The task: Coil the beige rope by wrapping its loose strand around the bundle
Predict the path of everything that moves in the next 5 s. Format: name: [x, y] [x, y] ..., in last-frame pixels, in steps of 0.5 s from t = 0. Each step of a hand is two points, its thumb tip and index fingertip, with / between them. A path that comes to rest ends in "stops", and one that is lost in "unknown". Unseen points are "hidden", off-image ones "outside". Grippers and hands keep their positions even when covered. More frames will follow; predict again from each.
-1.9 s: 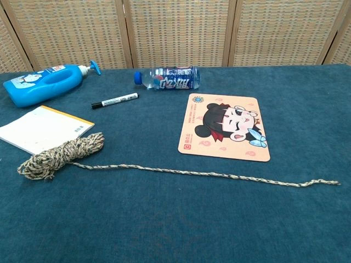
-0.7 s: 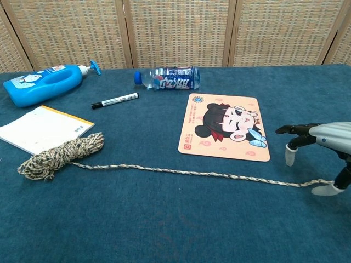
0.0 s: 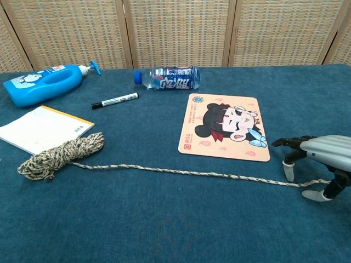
beige rope bundle: [104, 163] [104, 163] [104, 163] [104, 162] [104, 162] [104, 162] [102, 159] [99, 152] [100, 131] [145, 93] [168, 85]
left robot hand: outside outside outside outside [36, 172]/[46, 116] [56, 170]/[62, 125] [57, 158]/[62, 134] [51, 142]/[57, 133] [54, 121]/[63, 109] [102, 89]/[110, 77] [142, 86]/[150, 75]
right robot hand: [303, 193]/[291, 180] [301, 189]/[298, 184] [300, 186]/[299, 181] [301, 180]/[300, 176] [298, 179]/[297, 174] [298, 180]/[297, 176] [297, 178]/[296, 173] [296, 174]/[295, 169] [299, 160]/[298, 155] [299, 78]/[298, 71] outside

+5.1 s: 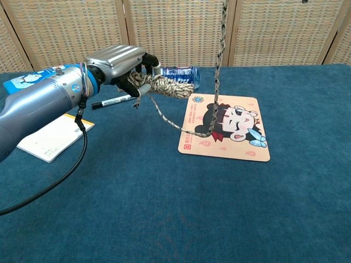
beige rope bundle: [171, 85] [179, 96] [186, 112] [191, 118] [188, 96] [189, 56] [185, 46] [184, 46] [192, 59] [197, 66] [201, 82]
left robot hand: [150, 87]/[158, 76] [164, 104]/[174, 93] [172, 120]/[184, 110] [176, 125]/[192, 112] [166, 102]/[182, 87] [161, 62]/[172, 44] [159, 44]/[166, 29] [156, 39]/[160, 26] [167, 54]/[171, 41] [180, 72]/[185, 58] [188, 89]/[197, 75]
right robot hand: outside outside outside outside outside [279, 13]/[280, 10] [284, 61]/[285, 55] [283, 80]/[283, 74] [260, 60]/[259, 53] [210, 8]/[209, 1] outside

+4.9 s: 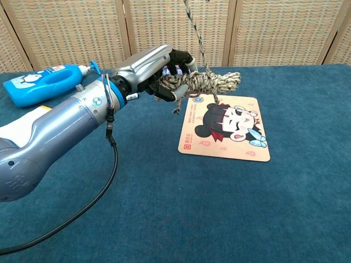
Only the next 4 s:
beige rope bundle: [200, 80] [205, 92] [207, 92] [204, 78] [199, 54] [198, 45] [198, 46] [186, 30] [166, 17]
left robot hand: [187, 87]/[196, 73] [191, 98]/[202, 84] [189, 96]/[202, 82] [183, 83]/[197, 67] [179, 58]/[189, 41] [180, 46]/[187, 29] [180, 44]/[186, 28] [176, 27]/[180, 9] [157, 11]/[161, 1]
right robot hand: outside outside outside [226, 5]/[226, 5] [236, 33]/[237, 30] [242, 68]/[243, 64] [245, 98]/[242, 94] [269, 116]/[254, 88] [329, 52]/[332, 26]

